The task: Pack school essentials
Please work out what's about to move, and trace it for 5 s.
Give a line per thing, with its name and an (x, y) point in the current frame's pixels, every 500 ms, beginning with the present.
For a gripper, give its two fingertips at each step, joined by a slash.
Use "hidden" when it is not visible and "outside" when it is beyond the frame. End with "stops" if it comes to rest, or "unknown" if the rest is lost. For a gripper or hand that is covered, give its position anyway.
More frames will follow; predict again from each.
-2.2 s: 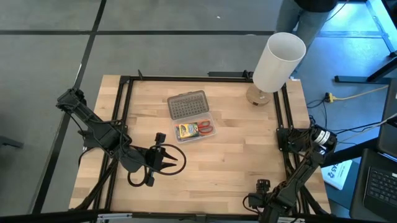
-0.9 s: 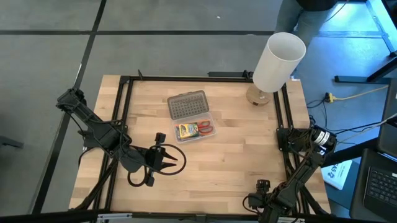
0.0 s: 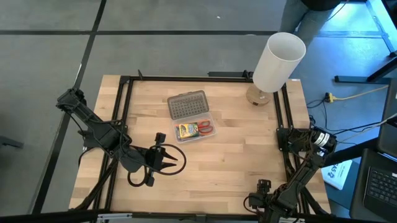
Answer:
robot's left gripper: (177, 161)/(176, 164) (177, 161)/(176, 164) (177, 161)/(176, 164) (177, 161)/(176, 164) (177, 161)/(176, 164) (169, 150)/(169, 154) (168, 136)/(169, 139) (170, 127)/(171, 131) stops
robot's right gripper: (257, 209)/(257, 192) (254, 205)/(256, 192) (249, 201)/(252, 190) (235, 192)/(238, 182) (220, 178)/(222, 167) (206, 145)/(206, 134) (205, 132)/(204, 122) (207, 131)/(205, 121) stops

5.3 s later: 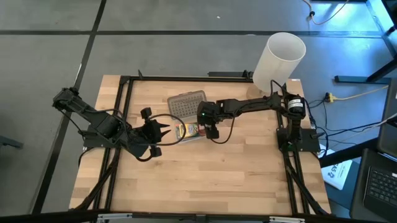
robot's left gripper: (170, 126)/(171, 130) (170, 126)/(171, 130) (170, 126)/(171, 130) (170, 126)/(171, 130) (170, 126)/(171, 130) (170, 126)/(171, 130) (172, 125)/(173, 128) (177, 130)/(177, 133) (176, 131)/(176, 134) (182, 130)/(183, 133) (185, 131)/(185, 134)
robot's right gripper: (205, 129)/(204, 119) (205, 132)/(204, 118) (205, 132)/(204, 118) (205, 132)/(204, 117) (205, 130)/(204, 115) (205, 128)/(204, 114) (210, 117)/(210, 112) (208, 93)/(208, 91) (206, 92)/(206, 91) (208, 91)/(208, 90) (211, 90)/(212, 89)

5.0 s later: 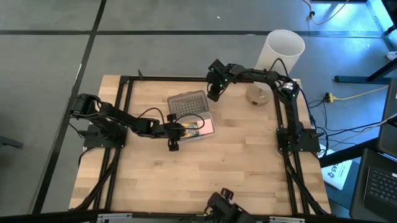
pink sticky note pad: (205, 127) (205, 126) (204, 127) (203, 128) (203, 128) (202, 128) (201, 128) (199, 135) (196, 137) (193, 137) (192, 138)
clear plastic pencil box with gray lid: (192, 116) (191, 116) (190, 117) (189, 117) (188, 118) (186, 119) (186, 119) (183, 126) (181, 127) (179, 127) (177, 126)
robot's left gripper: (185, 131)/(185, 134) (184, 130)/(184, 133) (183, 132)/(183, 135) (182, 136)/(182, 139) (181, 137)/(181, 139) (180, 138)/(180, 141) (180, 138)/(180, 141) (179, 146)/(178, 149) (176, 154)/(175, 156) (172, 144)/(171, 146) (152, 129)/(154, 131)
robot's right gripper: (211, 90)/(212, 89) (209, 95)/(210, 94) (207, 102)/(207, 101) (205, 105)/(206, 104) (203, 104)/(203, 103) (201, 107)/(201, 106) (199, 104)/(199, 104) (201, 104)/(201, 104) (197, 107)/(197, 107) stops

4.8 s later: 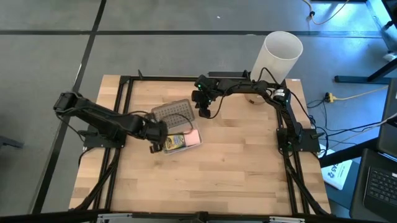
pink sticky note pad: (192, 138) (192, 138) (194, 138) (199, 140) stops
clear plastic pencil box with gray lid: (177, 126) (177, 126) (180, 127) (185, 129) stops
robot's left gripper: (162, 133)/(163, 135) (146, 126)/(148, 127) (152, 119)/(154, 121) (160, 121)/(161, 124) (160, 121)/(161, 123) (161, 120)/(163, 122) (163, 119)/(164, 122) (165, 119)/(165, 121) (166, 118)/(166, 121) (161, 116)/(161, 119) (160, 116)/(161, 119)
robot's right gripper: (196, 107)/(196, 107) (196, 106)/(196, 106) (200, 109)/(200, 109) (203, 112)/(203, 112) (200, 106)/(200, 106) (200, 108)/(200, 107) (199, 107)/(199, 107) (201, 109)/(201, 109) (202, 107)/(202, 107) (201, 110)/(201, 110) (199, 109)/(199, 109)

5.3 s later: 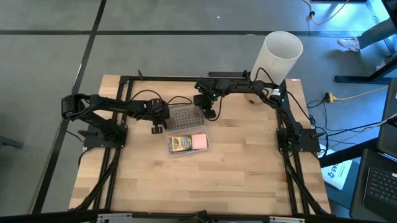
pink sticky note pad: (199, 142) (198, 141) (202, 139) (203, 138) (204, 138) (200, 142) (197, 143) (194, 144) (193, 148) stops

